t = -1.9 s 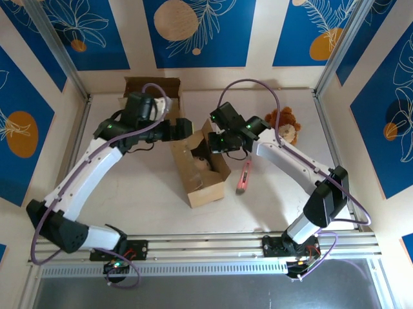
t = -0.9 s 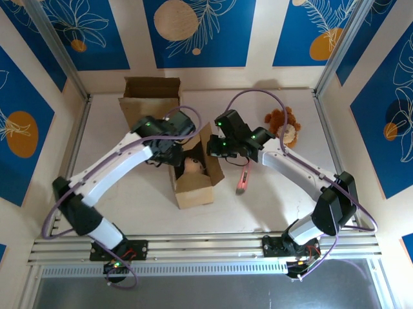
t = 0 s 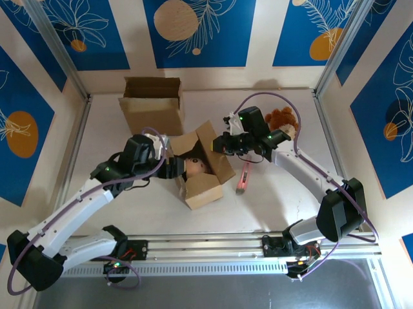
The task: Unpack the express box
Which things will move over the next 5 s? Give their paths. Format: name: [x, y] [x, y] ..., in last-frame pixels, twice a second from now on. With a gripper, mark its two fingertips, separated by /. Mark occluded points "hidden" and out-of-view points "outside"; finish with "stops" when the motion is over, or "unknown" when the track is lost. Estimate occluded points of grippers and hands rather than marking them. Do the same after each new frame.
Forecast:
robot's left gripper: [168, 163]/[183, 165] [177, 111]/[197, 121] [188, 141]/[202, 161] [177, 139]/[188, 155] [179, 141]/[183, 146] [178, 141]/[178, 141] [172, 142]/[172, 142] [172, 144]/[172, 145] stops
robot's right gripper: [212, 148]/[212, 148] [212, 148]/[212, 148] [213, 149]/[213, 149] [214, 149]/[214, 149] [214, 148]/[214, 148] [212, 147]/[216, 148] [216, 146]/[226, 141] [196, 170]/[196, 170] [189, 169]/[189, 169] [188, 172]/[188, 172] [196, 171]/[196, 171]

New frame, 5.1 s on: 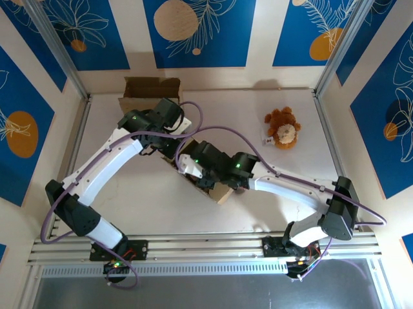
cardboard express box: [200, 168] [198, 171] [196, 174] [201, 167] [205, 161] [204, 159] [201, 158] [203, 162] [203, 167] [201, 167] [189, 158]
plush doll with striped shirt: hidden hidden hidden hidden hidden hidden hidden hidden hidden [200, 144] [237, 108]
robot's left gripper: [173, 147]/[173, 147] [174, 147]/[174, 147] [173, 149]/[173, 149] [172, 149]/[172, 149] [172, 146]/[172, 146] [171, 147]/[171, 148] [168, 146]/[168, 146] [170, 148]/[170, 148] [171, 154]/[171, 154] [166, 152]/[166, 152] [157, 143]/[157, 143]
robot's right gripper: [198, 170]/[198, 170] [198, 165]/[198, 165] [191, 173]/[191, 173] [201, 164]/[201, 164] [203, 168]/[205, 164] [197, 163]/[204, 153] [193, 163]/[198, 156] [198, 165]/[198, 165] [194, 162]/[194, 162] [207, 144]/[207, 144] [245, 111]/[245, 111]

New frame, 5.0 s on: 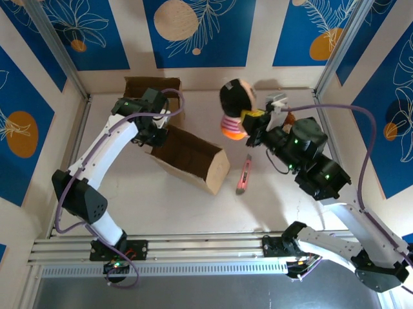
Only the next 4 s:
cardboard express box: [189, 158] [195, 151] stops
plush doll with striped shirt: [237, 108] [254, 104] [250, 109] [249, 118] stops
robot's left gripper: [157, 143]/[157, 143] [158, 134]/[164, 135] [151, 113]/[176, 119] [141, 121]/[167, 125] [118, 131]/[145, 130] [116, 168]/[139, 164] [111, 159]/[135, 156] [121, 146]/[143, 147] [124, 146]/[146, 147]
robot's right gripper: [244, 111]/[244, 111] [256, 101]/[256, 101] [248, 101]/[248, 101] [243, 114]/[251, 114] [243, 105]/[265, 107] [267, 148]/[290, 149] [263, 147]/[284, 147] [261, 144]/[281, 144] [260, 145]/[280, 144]

